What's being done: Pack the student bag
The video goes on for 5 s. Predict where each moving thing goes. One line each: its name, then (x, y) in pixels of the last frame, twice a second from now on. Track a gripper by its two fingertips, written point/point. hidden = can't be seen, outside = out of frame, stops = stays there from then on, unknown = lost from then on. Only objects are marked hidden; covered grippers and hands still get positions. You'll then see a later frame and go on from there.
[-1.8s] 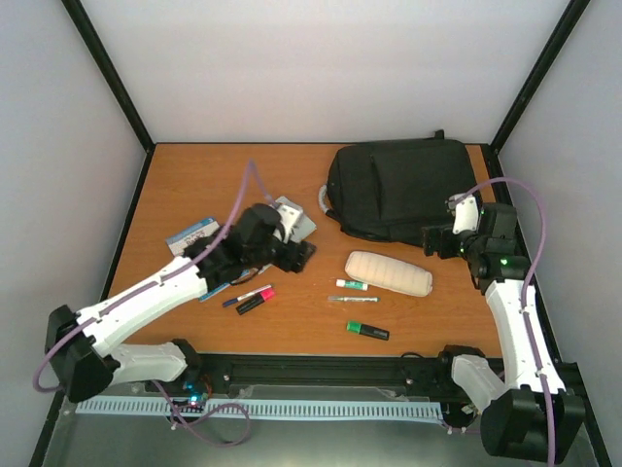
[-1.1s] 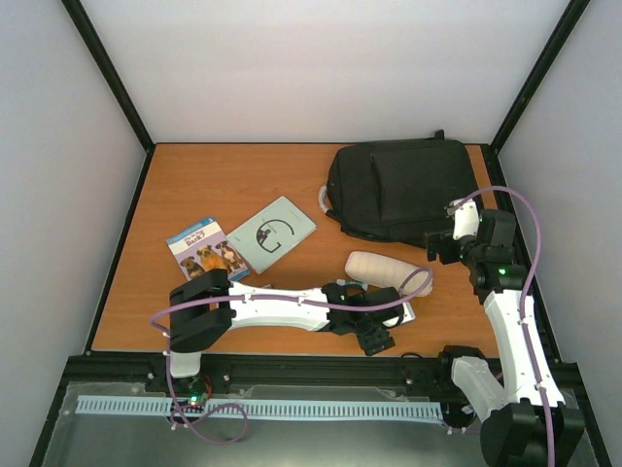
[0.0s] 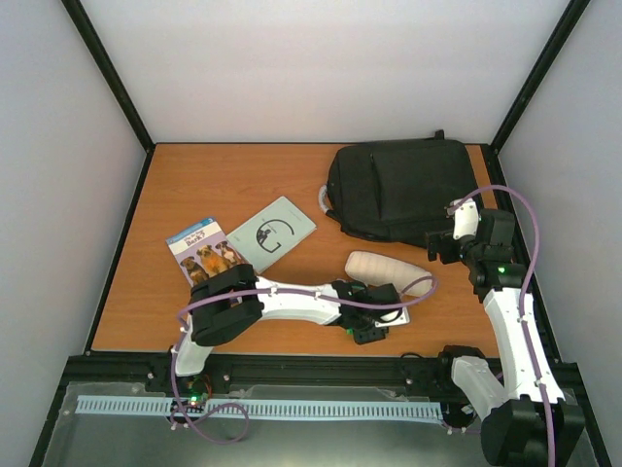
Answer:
beige pencil case: (389, 273) (390, 270) (383, 265) (375, 263) (375, 263) (375, 263) (375, 263) (375, 263) (375, 263) (346, 272) (329, 266)
black highlighter with green cap: (367, 331) (366, 324) (365, 319) (365, 319) (365, 319) (365, 319) (365, 319) (365, 319) (365, 319) (358, 326) (354, 330)
robot's left gripper: (372, 315)/(377, 334) (377, 290)/(384, 306) (361, 267)/(374, 284) (322, 253)/(337, 264) (291, 255)/(307, 264) (324, 246)/(340, 258) (322, 256)/(332, 265) (297, 262)/(302, 265) (273, 279)/(279, 282) (264, 278)/(282, 285) (251, 261)/(277, 266)
robot's right gripper: (426, 235)/(463, 228) (427, 235)/(464, 228) (427, 235)/(464, 228) (427, 235)/(464, 228) (426, 235)/(464, 228) (426, 236)/(463, 229) (425, 236)/(462, 229) (416, 245)/(445, 236) (395, 276)/(415, 261) (373, 301)/(384, 284) (335, 309)/(343, 292)

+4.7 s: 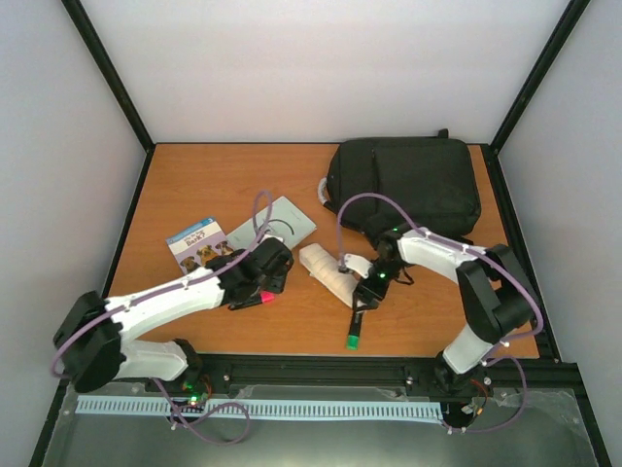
black backpack: (403, 191) (403, 191) (403, 191) (403, 191) (403, 191) (403, 191) (403, 191) (403, 191) (403, 191) (409, 198) (418, 217)
beige pencil case: (332, 276) (325, 256) (320, 245) (325, 263) (329, 259) (325, 251) (316, 232) (289, 216) (251, 185) (247, 193) (248, 199)
silver pen: hidden hidden (317, 288) (317, 288) (315, 285) (308, 274) stops
robot's left gripper: (260, 266)/(282, 271) (248, 264)/(276, 269) (250, 270)/(278, 275) (277, 262)/(302, 268) (307, 261)/(327, 274) (312, 257)/(315, 259) (305, 245)/(306, 245) (274, 235)/(275, 236) (242, 195)/(243, 195) (247, 196)/(248, 196) (239, 199)/(257, 197)
robot's right gripper: (354, 310)/(362, 293) (339, 295)/(348, 278) (343, 232)/(356, 215) (346, 253)/(355, 237) (346, 257)/(356, 244) (347, 255)/(359, 242) (353, 221)/(370, 206) (345, 192)/(364, 181) (340, 211)/(359, 198) (354, 228)/(363, 221) (390, 274)/(399, 264)

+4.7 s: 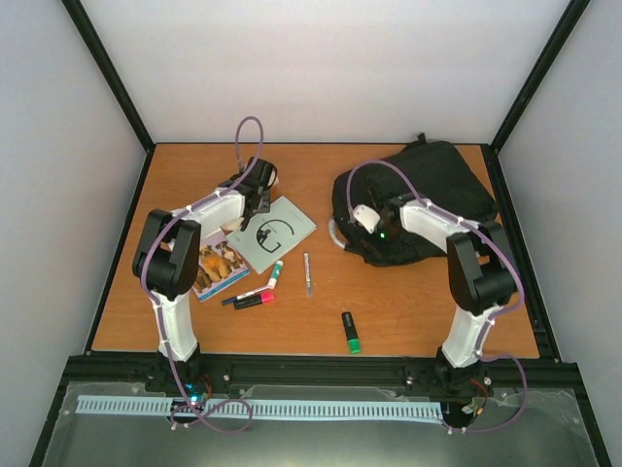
black backpack: (413, 204) (423, 227) (423, 228) (423, 228) (422, 228) (420, 227) (411, 226) (402, 229) (398, 231) stops
robot's left gripper: (245, 201)/(255, 201) (248, 200)/(272, 200) (303, 203)/(334, 207) (303, 212)/(335, 217) (337, 199)/(359, 204) (348, 221)/(363, 224) (347, 243)/(356, 246) (347, 267)/(355, 269) (339, 269)/(353, 273) (308, 257)/(330, 264) (253, 254)/(287, 256)
robot's right gripper: (368, 251)/(376, 242) (410, 290)/(421, 277) (435, 265)/(468, 250) (431, 262)/(465, 250) (440, 255)/(476, 243) (450, 271)/(472, 266) (449, 258)/(464, 256) (445, 246)/(460, 246) (443, 248)/(460, 246) (449, 235)/(473, 232) (411, 241)/(430, 230)

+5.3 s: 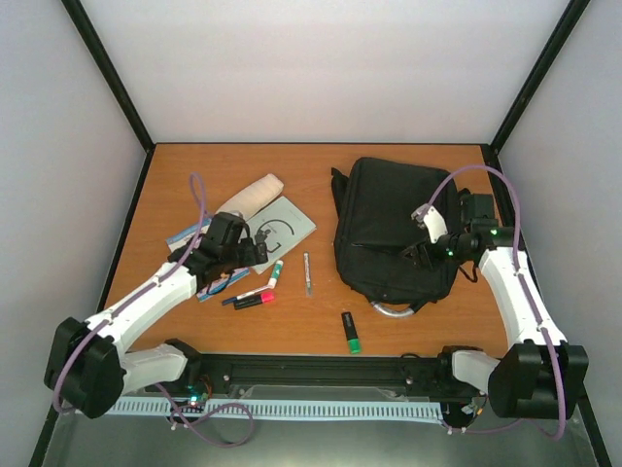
white and green glue stick: (275, 274) (275, 274) (275, 274) (275, 274) (275, 274) (275, 274) (275, 274) (275, 274) (282, 276) (297, 280) (303, 280)
robot's left gripper: (232, 252)/(265, 246) (232, 247)/(263, 239) (228, 249)/(260, 242) (226, 241)/(259, 234) (227, 220)/(262, 214) (226, 220)/(260, 216) (220, 229)/(252, 225) (226, 233)/(254, 227) (229, 232)/(255, 225) (229, 228)/(255, 220) (230, 236)/(256, 228)
robot's right gripper: (400, 256)/(415, 246) (395, 258)/(410, 247) (395, 256)/(411, 245) (395, 255)/(411, 245) (394, 254)/(410, 243) (387, 256)/(403, 242) (390, 255)/(406, 241) (390, 257)/(406, 243) (382, 252)/(396, 240) (348, 241)/(360, 229) (321, 248)/(333, 238)

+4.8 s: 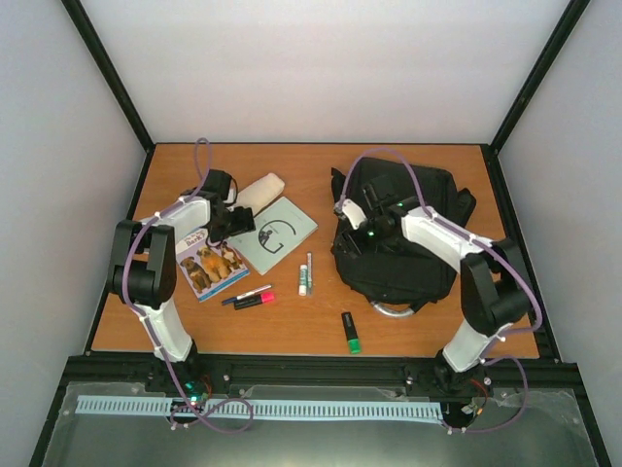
pale green book: (273, 234) (283, 234) (290, 233) (293, 232) (296, 230) (300, 228) (304, 227) (307, 222) (307, 221) (302, 216) (305, 222)
robot's left gripper: (229, 236)/(255, 228) (244, 242)/(269, 235) (254, 255)/(277, 248) (257, 255)/(280, 245) (267, 244)/(283, 234) (276, 243)/(284, 234) (284, 242)/(294, 230) (292, 229)/(298, 223) (292, 229)/(296, 226) (284, 219)/(288, 218) (277, 232)/(280, 233)
robot's right gripper: (332, 252)/(344, 242) (314, 241)/(328, 233) (310, 242)/(325, 233) (312, 239)/(320, 235) (313, 238)/(321, 234) (317, 235)/(326, 231) (318, 236)/(328, 232) (312, 238)/(322, 234) (312, 239)/(321, 234) (346, 205)/(361, 192) (377, 236)/(390, 213)

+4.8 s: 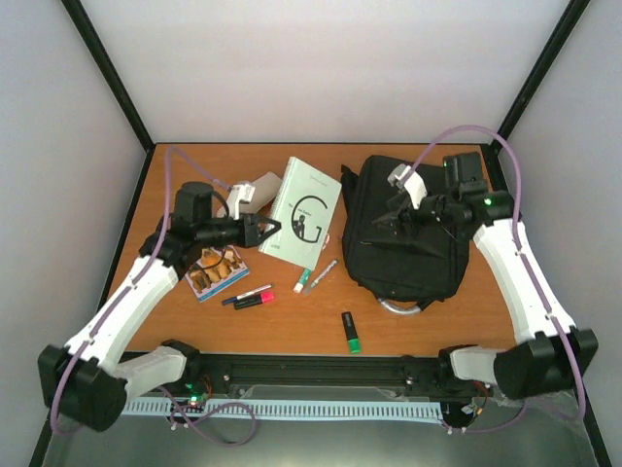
pale green book: (301, 213) (312, 240) (315, 247) (319, 265) (330, 275) (337, 284) (338, 281) (337, 281) (327, 277) (317, 273) (309, 269)
robot's left gripper: (276, 225)/(280, 226) (284, 246)/(288, 247) (287, 249)/(290, 250) (288, 267)/(291, 269) (301, 269)/(303, 272) (314, 280)/(317, 289) (314, 286)/(320, 300) (315, 294)/(319, 303) (315, 301)/(317, 305) (306, 297)/(309, 299) (297, 291)/(302, 292)
robot's right gripper: (374, 225)/(388, 205) (375, 239)/(388, 215) (361, 216)/(367, 199) (362, 251)/(365, 234) (357, 259)/(356, 247) (363, 269)/(362, 265) (362, 266)/(361, 262) (360, 264)/(359, 260) (359, 262)/(357, 254) (386, 266)/(393, 247) (414, 286)/(421, 268)

